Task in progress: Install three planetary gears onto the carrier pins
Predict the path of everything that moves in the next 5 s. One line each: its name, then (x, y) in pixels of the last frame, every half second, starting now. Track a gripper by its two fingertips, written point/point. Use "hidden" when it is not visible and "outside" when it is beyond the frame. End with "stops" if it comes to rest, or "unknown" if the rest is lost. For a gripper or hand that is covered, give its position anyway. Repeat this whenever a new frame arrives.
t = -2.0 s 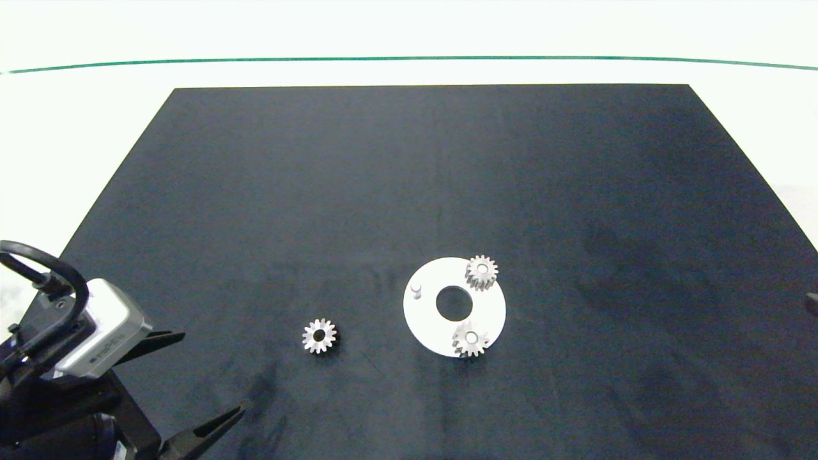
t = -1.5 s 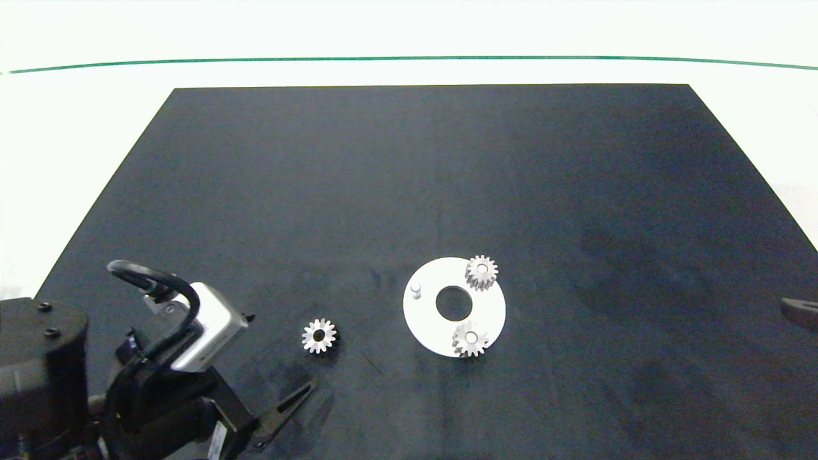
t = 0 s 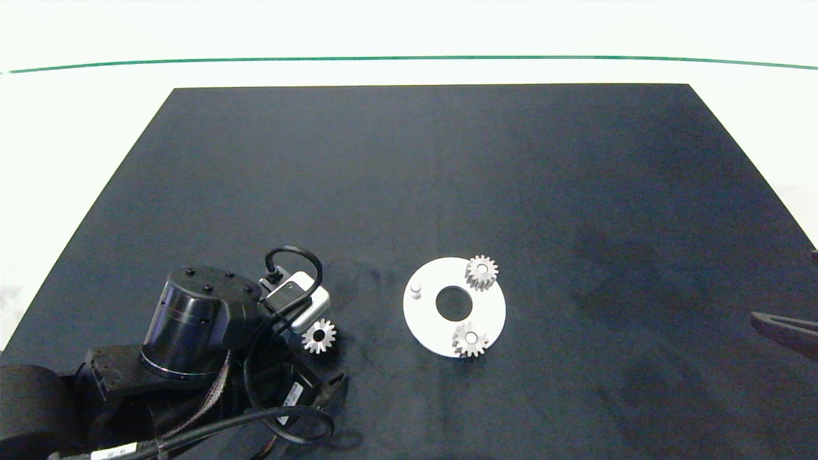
small silver gear: (320, 336) (320, 336) (320, 336) (320, 336) (326, 339) (329, 339) (329, 340) (329, 340) (334, 330) (352, 315) (379, 300)
robot's left gripper: (290, 324)/(342, 378) (295, 329)/(342, 375) (300, 327)/(341, 363) (308, 331)/(340, 360) (320, 336)/(344, 356) (327, 341)/(342, 354) (330, 345)/(337, 351) (332, 350)/(332, 350) (337, 332)/(337, 332) (364, 314)/(364, 314) (407, 302)/(407, 302)
robot's right gripper: (758, 311)/outside (756, 314)/outside (750, 318)/(816, 257) (747, 317)/(814, 256) (746, 320)/(812, 258) (746, 320)/(811, 258) (746, 320)/(811, 258) (736, 323)/(800, 260) (730, 325)/(794, 262) (749, 306)/(815, 245) (784, 302)/outside

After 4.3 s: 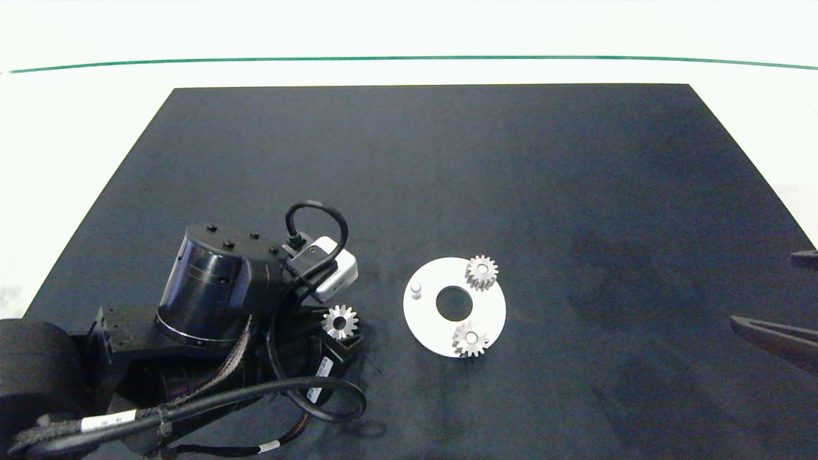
small silver gear: (340, 322) (366, 307) (393, 292) (416, 281) (424, 285) (428, 286) (429, 286) (429, 283) (421, 280) stops
robot's left gripper: (345, 331)/(345, 331) (394, 304)/(394, 304) (414, 289)/(414, 289) (416, 287)/(416, 287) (423, 289)/(423, 289) (426, 287)/(426, 287) (431, 291)/(431, 291) (430, 288)/(430, 288) (424, 285)/(424, 285) stops
robot's right gripper: (736, 316)/(801, 255) (769, 305)/outside (787, 302)/outside (785, 303)/outside (785, 308)/outside (785, 309)/outside (783, 310)/outside (781, 312)/outside (774, 321)/outside stops

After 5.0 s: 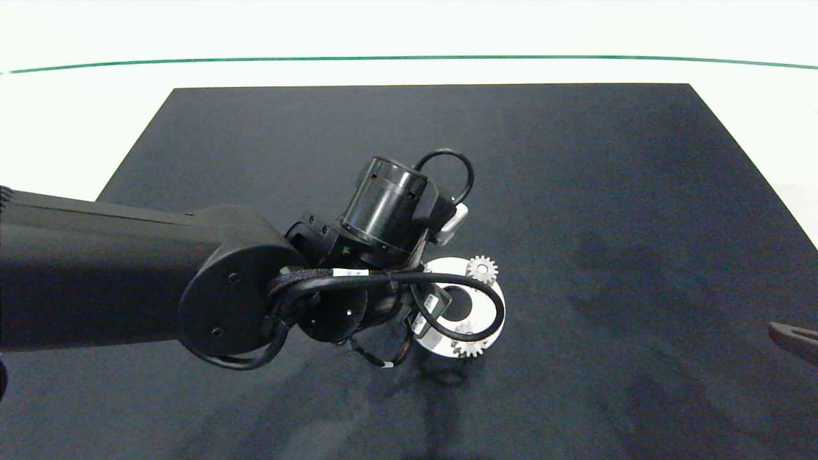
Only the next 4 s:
robot's left gripper: (420, 283)/(420, 283) (423, 285)/(423, 285) (422, 286)/(422, 286) (418, 283)/(418, 283) (418, 285)/(418, 285) (422, 287)/(422, 287) (424, 285)/(424, 285) (398, 263)/(455, 308) (390, 256)/(449, 303)

